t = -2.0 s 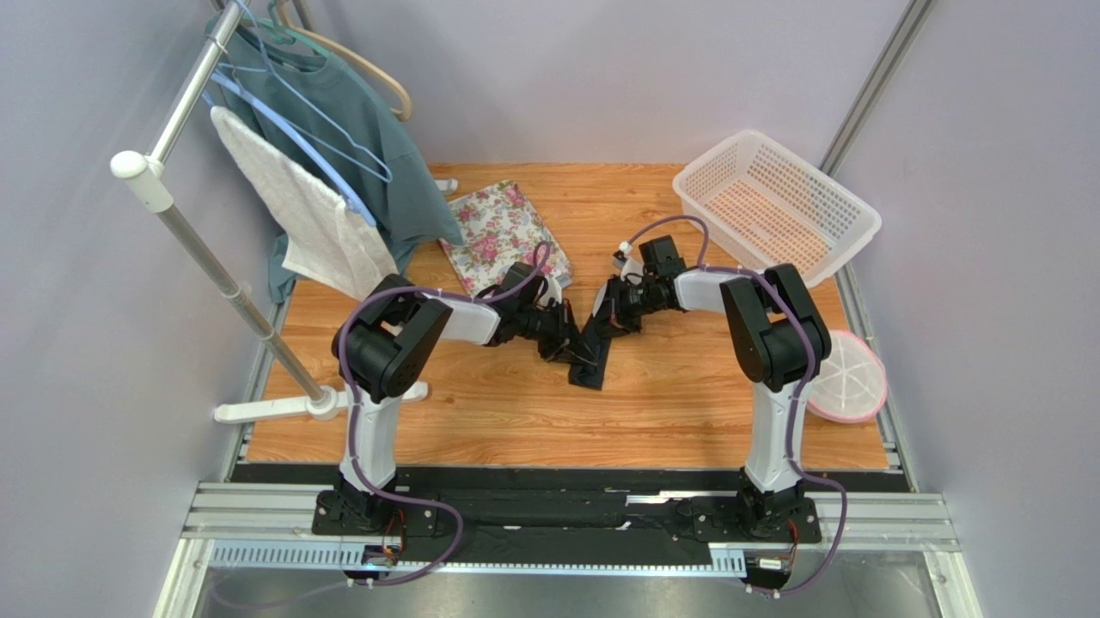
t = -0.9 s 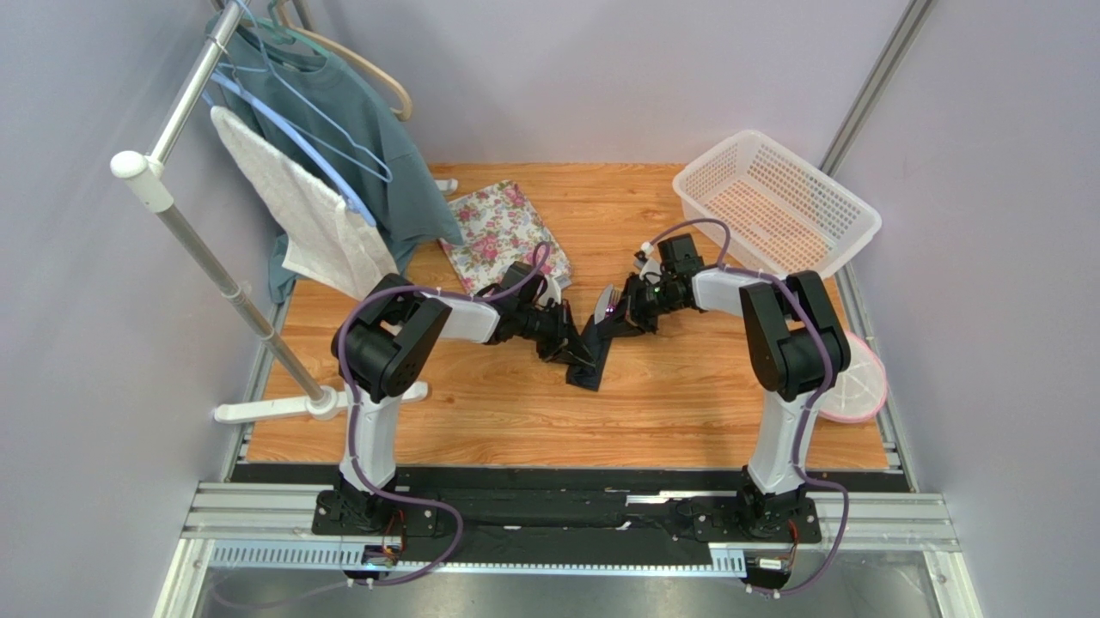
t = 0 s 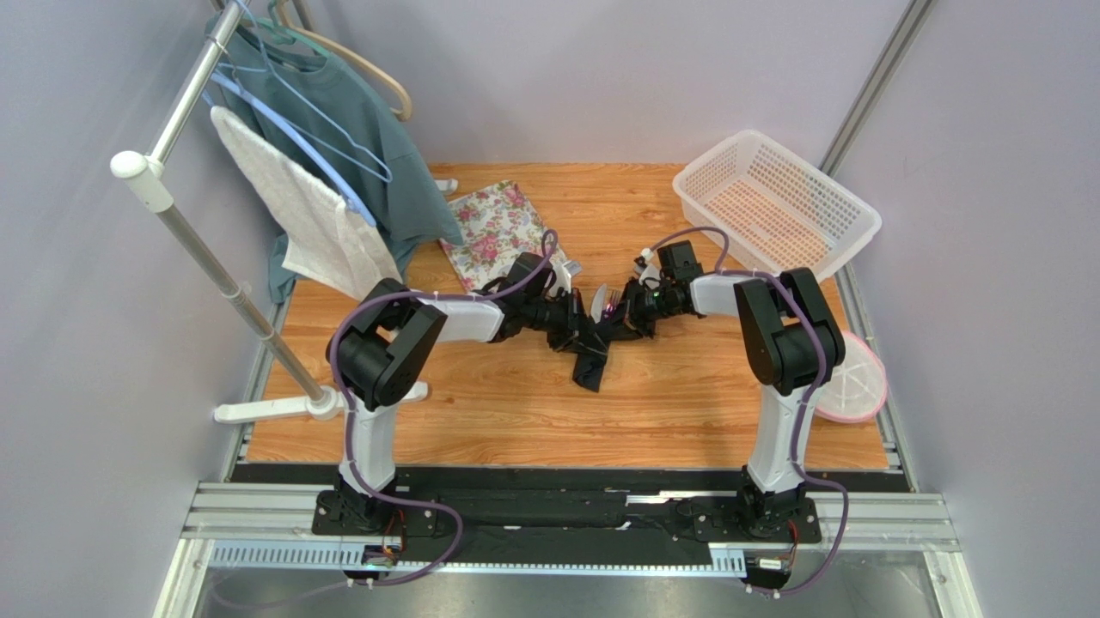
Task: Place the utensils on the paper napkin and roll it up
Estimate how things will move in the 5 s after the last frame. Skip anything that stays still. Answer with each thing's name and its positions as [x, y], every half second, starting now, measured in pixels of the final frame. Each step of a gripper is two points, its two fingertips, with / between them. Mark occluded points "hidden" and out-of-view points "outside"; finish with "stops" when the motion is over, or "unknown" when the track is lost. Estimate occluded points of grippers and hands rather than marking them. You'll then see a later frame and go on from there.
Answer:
robot's left gripper: [607, 352]/[607, 352] [612, 360]/[612, 360] [615, 360]/[615, 360] [613, 362]/[624, 354] [613, 363]/[624, 355] [613, 363]/[624, 356] [613, 363]/[623, 356] [610, 365]/[620, 356] [609, 364]/[612, 361] [596, 388]/[596, 388] [595, 389]/[595, 389]
robot's right gripper: [598, 338]/[598, 338] [597, 338]/[597, 338] [597, 338]/[597, 338] [599, 337]/[599, 337] [616, 324]/[628, 332] [618, 345]/[626, 350] [624, 353]/[624, 353] [628, 360]/[628, 360] [629, 362]/[629, 362] [629, 362]/[629, 362] [618, 339]/[633, 346]

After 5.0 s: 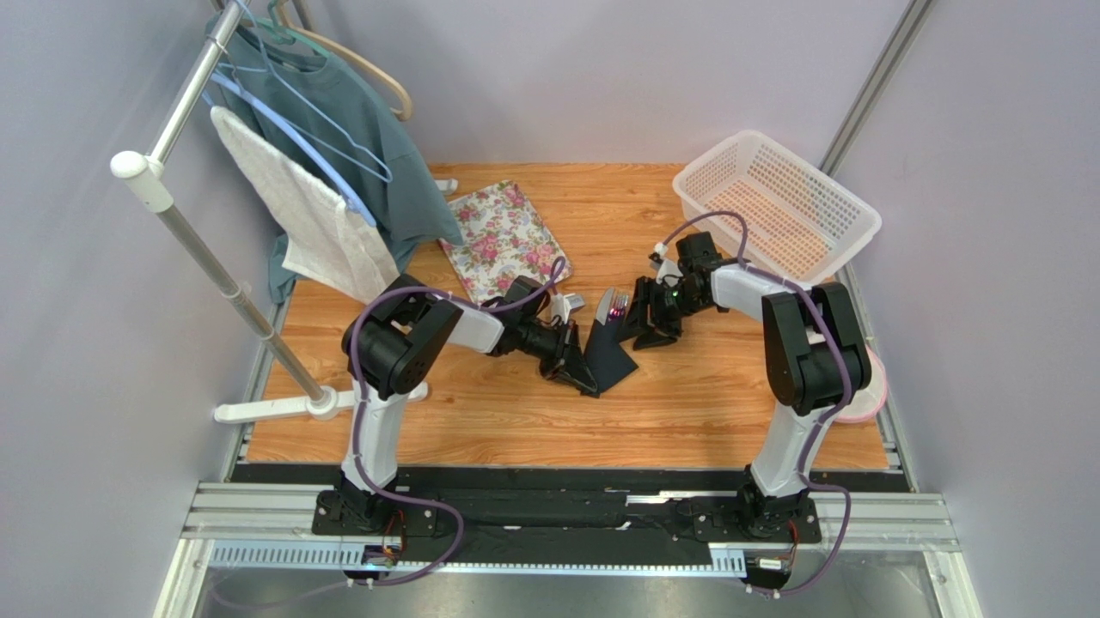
black paper napkin: [607, 357] [607, 357] [607, 357] [605, 357] [605, 357] [605, 357] [605, 357] [602, 357] [603, 354] [605, 349] [610, 331]
silver knife: [596, 338] [596, 338] [598, 338] [598, 338] [598, 338] [598, 338] [598, 338] [595, 338] [596, 338] [601, 331] [603, 311]
robot's left gripper: [595, 389]/[595, 389] [595, 389]/[595, 389] [593, 383]/[595, 382] [601, 371]/[603, 370] [598, 384]/[598, 384] [598, 384]/[598, 384] [598, 384]/[598, 384] [597, 381]/[601, 379] [557, 331]/[580, 333] [531, 309]/[560, 320] [525, 287]/[551, 311]
robot's right gripper: [618, 339]/[633, 346] [610, 339]/[616, 342] [612, 345]/[612, 345] [612, 346]/[612, 346] [612, 344]/[612, 344] [611, 327]/[632, 336] [604, 337]/[618, 340] [605, 339]/[605, 339] [605, 336]/[605, 336] [605, 328]/[605, 328] [604, 313]/[604, 313]

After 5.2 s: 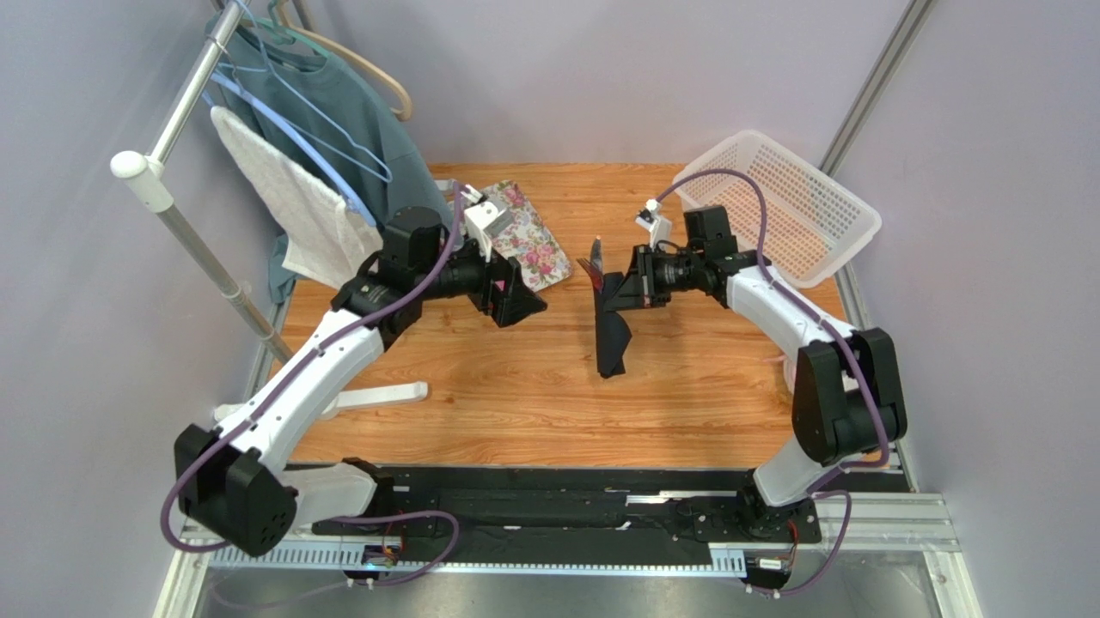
black paper napkin: [612, 324] [615, 311] [600, 332] [595, 358] [594, 368] [593, 373] [591, 374] [584, 361] [576, 359] stops
silver knife: [603, 304] [603, 283] [584, 303] [571, 329] [568, 338] [564, 344] [561, 351] [554, 337] [550, 336] [553, 338] [553, 326]
purple fork: [603, 314] [603, 299] [585, 320] [576, 347] [571, 354] [570, 359] [572, 365] [566, 349] [563, 349] [565, 351] [565, 340]
robot's left gripper: [519, 275]/[545, 304] [524, 301]/[541, 335] [554, 311]/[557, 355] [573, 319]/[570, 359] [581, 336]/[573, 367] [579, 347]/[576, 358] [575, 356]/[575, 356] [570, 340]/[570, 340] [566, 343]/[566, 343] [569, 346]/[569, 346] [572, 350]/[572, 350]
robot's right gripper: [605, 307]/[605, 307] [607, 292]/[607, 292] [590, 314]/[590, 314] [580, 346]/[580, 346] [576, 353]/[576, 353] [576, 355]/[576, 355] [581, 356]/[581, 340] [601, 380]/[606, 340] [608, 360]/[608, 360] [577, 360]/[577, 360] [564, 372]/[564, 368]

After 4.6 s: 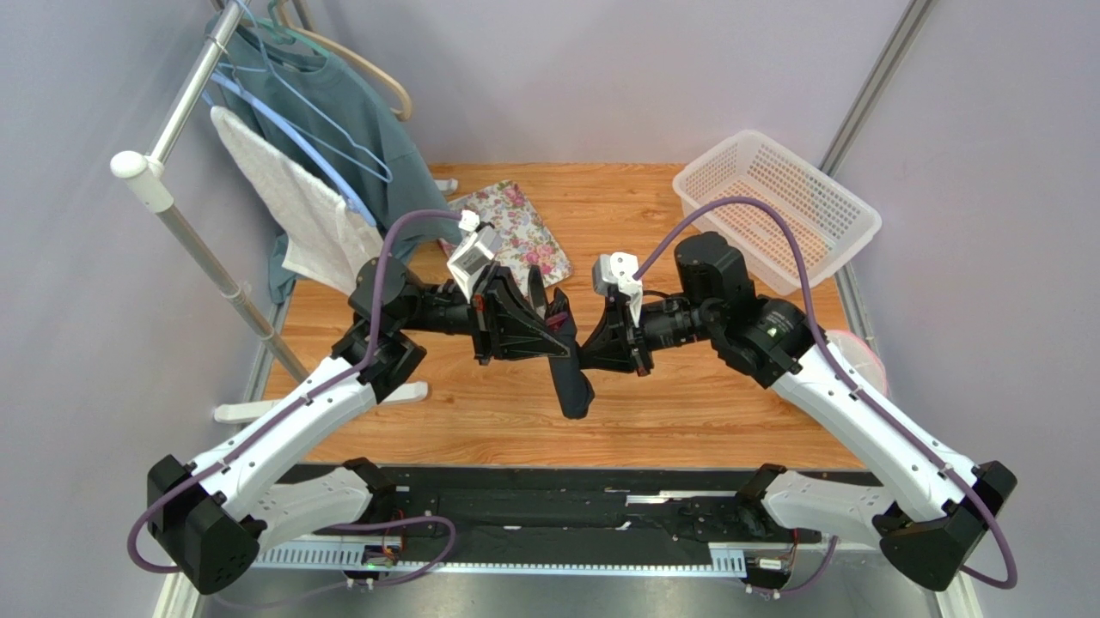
black paper napkin: [569, 359] [573, 349] [581, 334] [585, 324] [579, 324] [576, 326] [574, 328] [572, 327] [571, 317] stops
silver knife: [555, 338] [553, 321] [555, 304] [559, 292] [557, 293] [557, 294] [558, 295] [552, 291] [552, 286] stops
purple fork: [566, 352] [564, 336] [568, 316] [572, 302] [571, 304] [571, 305] [572, 307] [572, 305] [574, 299] [574, 296] [573, 290]
robot's left gripper: [571, 347]/[571, 347] [572, 343]/[572, 343] [570, 297]/[570, 297] [572, 294]/[572, 294] [573, 295]/[573, 295] [573, 295]/[573, 295] [572, 298]/[572, 298] [568, 292]/[569, 294] [554, 292]/[561, 306] [569, 302]/[570, 309] [571, 301]/[571, 301]
robot's right gripper: [572, 362]/[572, 362] [570, 367]/[571, 356] [628, 320]/[645, 294] [602, 326]/[613, 305] [581, 342]/[594, 319] [571, 348]/[577, 333] [562, 350]/[566, 340] [562, 343]/[563, 342] [565, 334]/[565, 334] stops

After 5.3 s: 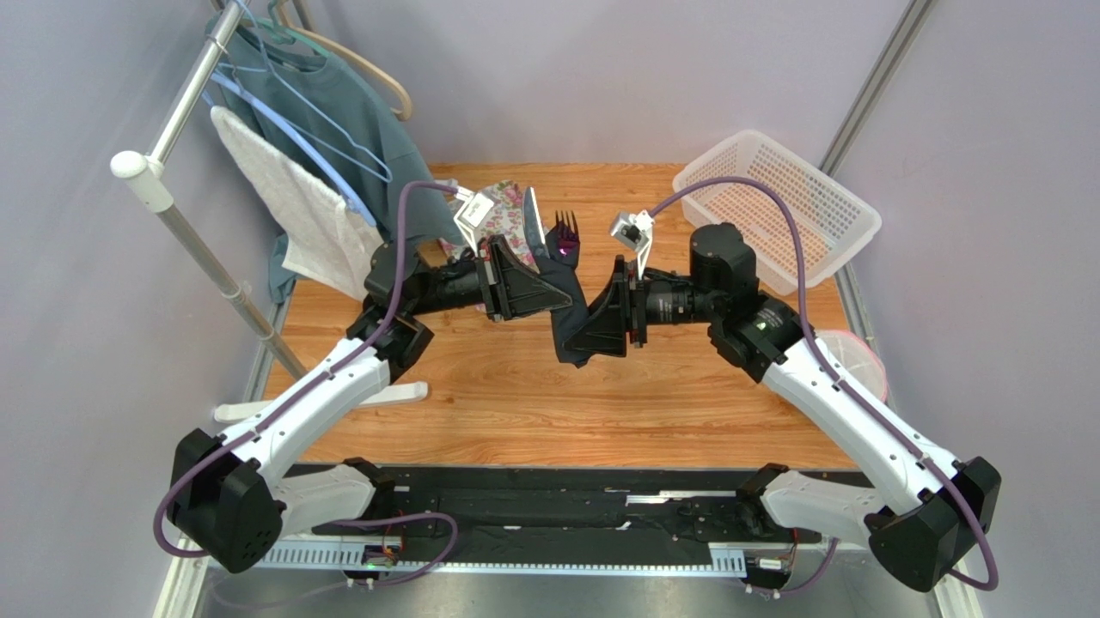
black paper napkin: [567, 307] [567, 307] [569, 304] [570, 303] [571, 297] [572, 289] [572, 286] [586, 275] [667, 221] [784, 200] [777, 222]
silver knife: [550, 273] [550, 272] [551, 270] [552, 268] [550, 261] [548, 251] [548, 248] [561, 241] [653, 199] [768, 177] [760, 207]
purple fork: [572, 285] [573, 284] [574, 282] [574, 280] [573, 273] [572, 263] [571, 259] [584, 249] [670, 205] [781, 182] [772, 212]
robot's left gripper: [570, 295]/[570, 295] [570, 294]/[570, 294] [571, 291]/[571, 291] [572, 291]/[572, 291] [571, 277]/[571, 277] [572, 271]/[572, 271] [572, 268]/[572, 268] [571, 265]/[573, 268] [570, 291]/[574, 303] [564, 312]/[569, 326] [564, 311]/[570, 324]
robot's right gripper: [563, 343]/[567, 331] [564, 351]/[568, 337] [573, 355]/[581, 336] [576, 300]/[584, 287] [572, 311]/[580, 301] [568, 298]/[572, 290] [565, 293]/[566, 291] [578, 285]/[578, 285] [681, 232]/[681, 232] [787, 210]/[787, 210] [781, 236]/[781, 236]

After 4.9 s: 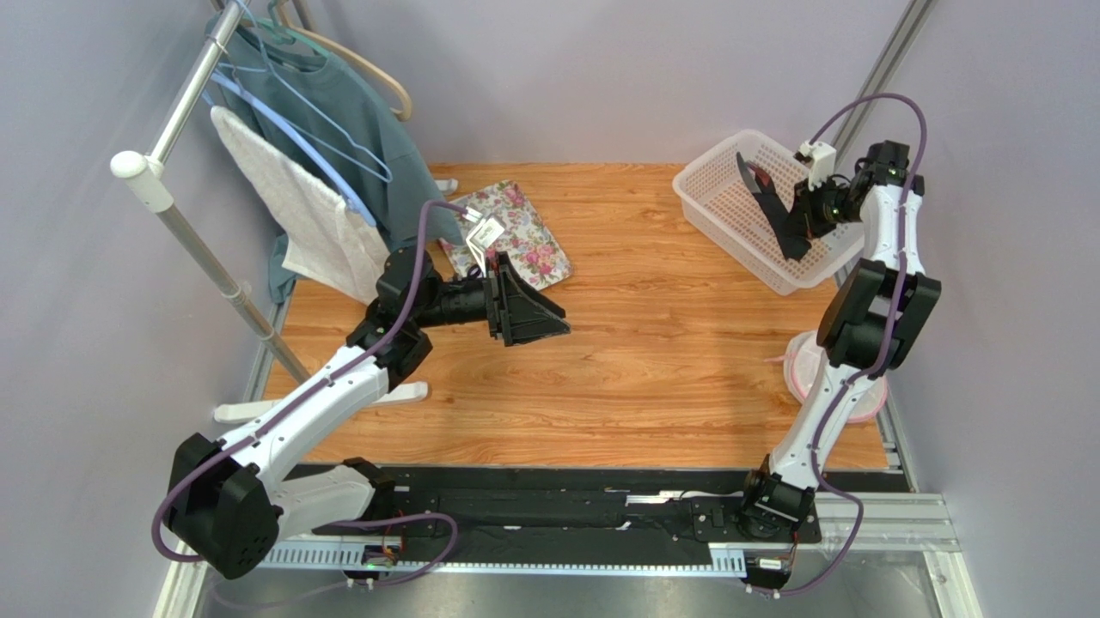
black paper napkin: [782, 220] [739, 242] [722, 242] [720, 240] [717, 241] [717, 246] [722, 247] stops
silver knife: [765, 204] [726, 226] [710, 227] [708, 227] [705, 231] [705, 235] [711, 237] [719, 237] stops
purple fork: [777, 209] [734, 228] [720, 226] [718, 225] [715, 229] [715, 235] [718, 237] stops
white plastic basket: [775, 209] [763, 218] [751, 223] [751, 219] [749, 218] [750, 220] [754, 220] stops
robot's left gripper: [564, 312]/[569, 325] [563, 311]/[570, 323] [564, 310]/[571, 321] [565, 310]/[572, 320] [565, 311]/[572, 320] [564, 310]/[571, 318] [564, 311]/[571, 318] [561, 311]/[569, 317] [546, 260]/[569, 275] [481, 276]/[517, 295] [454, 316]/[491, 339]
robot's right gripper: [784, 230]/[784, 230] [740, 252]/[741, 252] [721, 253]/[721, 253] [721, 246]/[721, 246] [715, 255]/[715, 255] [716, 256]/[724, 261] [714, 252]/[735, 258] [725, 238]/[753, 242] [736, 180]/[777, 178] [691, 297]/[729, 289] [690, 337]/[730, 324]

